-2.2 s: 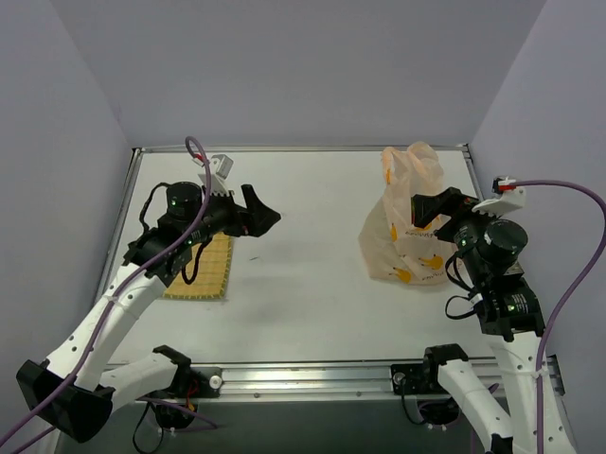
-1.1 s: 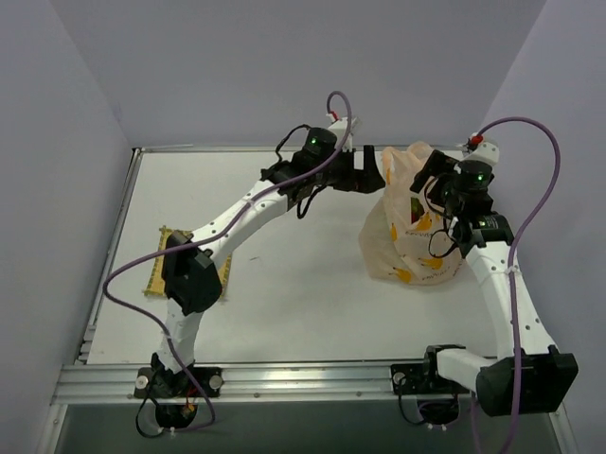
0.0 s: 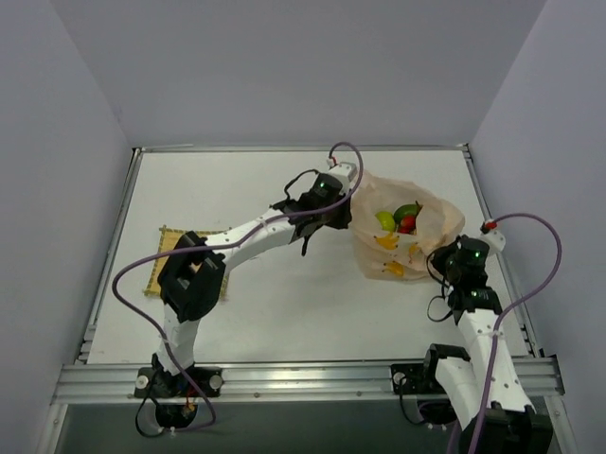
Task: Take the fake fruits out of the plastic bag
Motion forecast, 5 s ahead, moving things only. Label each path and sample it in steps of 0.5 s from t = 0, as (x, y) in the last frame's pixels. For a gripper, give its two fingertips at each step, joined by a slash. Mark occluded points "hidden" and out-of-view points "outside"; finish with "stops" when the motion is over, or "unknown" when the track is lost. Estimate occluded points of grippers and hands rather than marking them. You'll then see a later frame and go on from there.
peach plastic bag with banana print: (404, 229) (410, 244) (418, 241) (415, 241) (412, 243) (413, 245) (407, 246) (407, 245) (407, 243) (400, 233) (396, 229)
bumpy round green fruit: (405, 242) (407, 249) (412, 251) (413, 250) (415, 250) (417, 251) (415, 251) hidden hidden hidden (389, 235)
yellow-green pear: (384, 222) (384, 231) (388, 235) (388, 234) (390, 233) (392, 235) (392, 236) hidden (390, 233) (378, 221) (369, 217)
red lychee bunch with leaves: (408, 222) (408, 227) (410, 230) (410, 229) (412, 230) (413, 231) (414, 231) (414, 231) (412, 230) (402, 223) (396, 219)
green-orange mango: (406, 213) (405, 218) (405, 218) (405, 218) (405, 219) (405, 223) (403, 223) hidden hidden hidden (383, 209)
robot's left gripper: (354, 219)/(354, 219) (360, 250)/(360, 250) (372, 254)/(372, 254) (369, 251)/(369, 251) (370, 237)/(370, 237) (369, 246)/(388, 252) (350, 247)/(367, 255) (387, 239)/(411, 252) (359, 222)/(382, 229) (361, 203)/(361, 203) (358, 225)/(358, 225)
robot's right gripper: (437, 250)/(437, 250) (441, 264)/(441, 264) (455, 214)/(476, 233) (407, 230)/(409, 230) (439, 237)/(455, 250) (424, 233)/(445, 249) (432, 237)/(432, 237) (431, 234)/(431, 234) (429, 238)/(429, 238) (413, 218)/(413, 218) (419, 251)/(419, 251)

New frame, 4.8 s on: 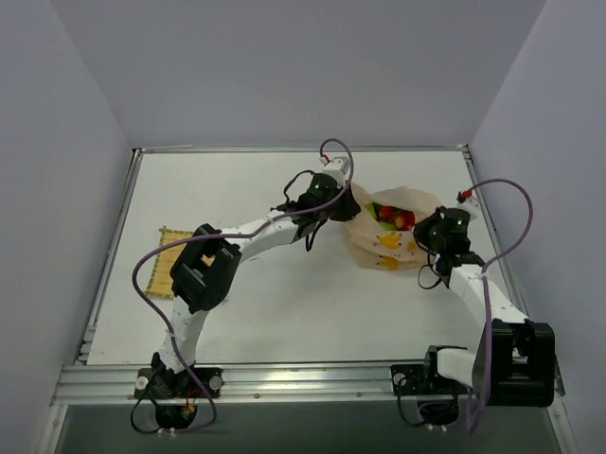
peach plastic bag with banana print: (396, 227) (397, 234) (401, 235) (405, 234) (407, 232) (405, 231) (402, 231) (404, 230) (402, 229) stops
bumpy round green fruit: (389, 232) (389, 240) (391, 242) (393, 241) (394, 240) (394, 241) (395, 242) (396, 242) hidden hidden hidden
yellow-green pear: (369, 213) (368, 225) (370, 228) (372, 229) (372, 226) (370, 223) hidden hidden hidden hidden hidden
robot's left gripper: (361, 208)/(361, 208) (356, 231)/(356, 231) (362, 234)/(362, 234) (365, 234)/(365, 234) (359, 230)/(363, 231) (361, 232)/(366, 234) (391, 241)/(391, 241) (385, 238)/(399, 243) (388, 233)/(411, 242) (378, 233)/(401, 243) (378, 240)/(396, 249)
robot's right gripper: (417, 224)/(417, 224) (417, 260)/(417, 260) (413, 229)/(430, 245) (401, 232)/(418, 242) (394, 211)/(402, 218) (396, 199)/(396, 199) (399, 198)/(399, 198) (412, 211)/(412, 211) (414, 215)/(414, 215) (412, 212)/(412, 212) (411, 208)/(411, 208)

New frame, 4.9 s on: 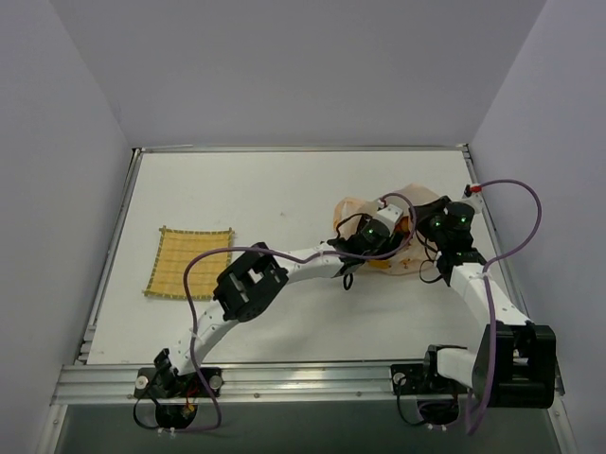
peach plastic bag with banana print: (399, 231) (397, 231) (395, 231) (394, 231) (393, 231) (393, 231) (393, 231) (394, 229) (393, 228) (394, 220) (390, 220)
bumpy round green fruit: hidden (395, 227) (324, 226) (215, 212) hidden hidden (189, 252) stops
robot's left gripper: (377, 240)/(395, 250) (390, 226)/(409, 237) (331, 225)/(352, 233) (200, 242)/(219, 231) (189, 260)/(206, 246) (205, 246)/(220, 237) (349, 244)/(357, 246) (382, 232)/(388, 234) (367, 215)/(389, 222) (364, 204)/(389, 213) (366, 205)/(385, 213)
robot's right gripper: (411, 208)/(411, 208) (411, 211)/(411, 211) (410, 214)/(410, 214) (405, 214)/(405, 214) (403, 215)/(403, 215) (403, 214)/(403, 214) (403, 214)/(403, 214) (401, 211)/(401, 211) (401, 209)/(401, 209) (399, 209)/(399, 209) (396, 211)/(396, 211)

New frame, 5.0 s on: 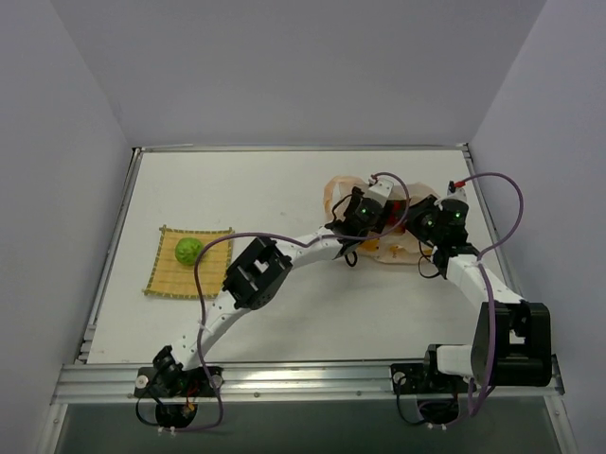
peach plastic bag with banana print: (390, 220) (394, 232) (388, 236) (388, 236) (388, 236) (388, 236) (388, 237) (390, 238) (402, 240) (402, 239) (400, 231)
yellow-green pear: hidden (381, 223) (373, 226) (365, 230) (230, 238) hidden hidden (210, 269) (205, 268) stops
red lychee bunch with leaves: (397, 217) (401, 228) (397, 227) (393, 227) (392, 227) (392, 227) (392, 227) (394, 229) (404, 237) (402, 237) (400, 229)
robot's left gripper: (365, 207)/(383, 214) (371, 219)/(390, 229) (368, 227)/(386, 237) (359, 231)/(377, 242) (229, 242)/(250, 234) (198, 270)/(219, 260) (199, 270)/(226, 258) (274, 259)/(287, 260) (383, 249)/(393, 255) (393, 240)/(397, 241) (386, 223)/(408, 227)
robot's right gripper: (396, 211)/(396, 211) (398, 210)/(398, 210) (392, 198)/(408, 210) (395, 203)/(395, 203) (392, 200)/(392, 200) (391, 200)/(391, 200) (391, 200)/(391, 200) (395, 204)/(395, 204) (411, 215)/(411, 215) (413, 219)/(413, 219) (409, 213)/(409, 213)

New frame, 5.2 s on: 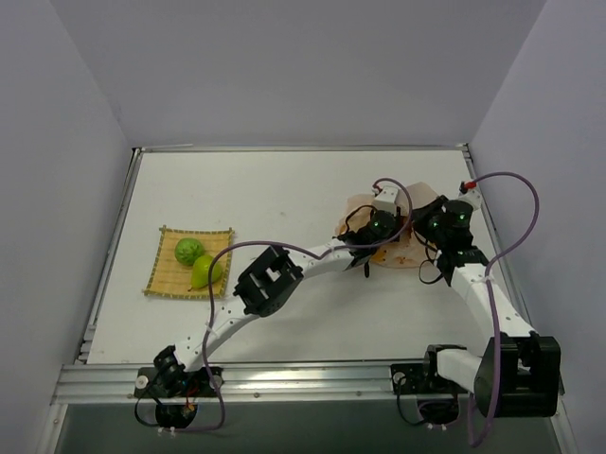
peach plastic bag with banana print: (399, 228) (391, 224) (391, 221) (376, 219) (357, 231) (365, 244) (363, 242) (363, 240) (363, 238) (360, 237) (358, 235)
red lychee bunch with leaves: (400, 225) (398, 219) (398, 218) (384, 217) (360, 230) (366, 243) (365, 240) (363, 237) stops
robot's left gripper: (398, 222)/(402, 223) (385, 228)/(385, 228) (369, 218)/(390, 222) (345, 231)/(345, 231) (334, 230)/(334, 230) (330, 231)/(343, 232) (332, 228)/(343, 229) (333, 229)/(340, 230) (349, 222)/(354, 222) (347, 216)/(360, 216) (352, 211)/(364, 210)
robot's right gripper: (411, 211)/(411, 211) (417, 215)/(428, 224) (415, 216)/(433, 228) (396, 220)/(396, 220) (402, 234)/(402, 234) (399, 249)/(417, 259) (366, 228)/(383, 231) (352, 201)/(359, 202) (353, 198)/(362, 200) (369, 211)/(381, 215) (377, 236)/(395, 243)

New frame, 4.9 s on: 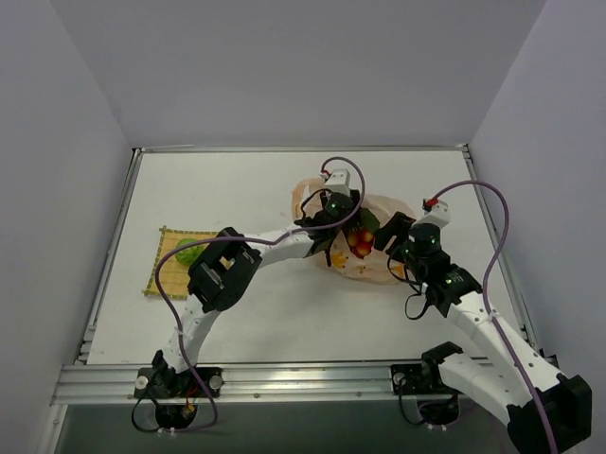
red lychee bunch with leaves: (362, 236) (362, 236) (356, 234) (354, 226) (360, 216) (312, 207) (229, 220) (175, 275) (176, 281) stops
green-orange mango: hidden (352, 218) (349, 217) hidden (336, 228) stops
robot's left gripper: (350, 211)/(364, 211) (356, 211)/(357, 211) (362, 215)/(362, 215) (366, 218)/(366, 219) (374, 184)/(374, 184) (341, 148)/(341, 148) (181, 200)/(181, 200) (147, 246)/(147, 245) (152, 247)/(152, 247) (162, 247)/(164, 245) (154, 248)/(176, 233)
robot's right gripper: (377, 233)/(394, 239) (380, 242)/(396, 249) (374, 220)/(392, 228) (376, 206)/(390, 214) (377, 230)/(397, 239) (379, 232)/(400, 241) (382, 232)/(403, 240) (378, 232)/(398, 240) stops

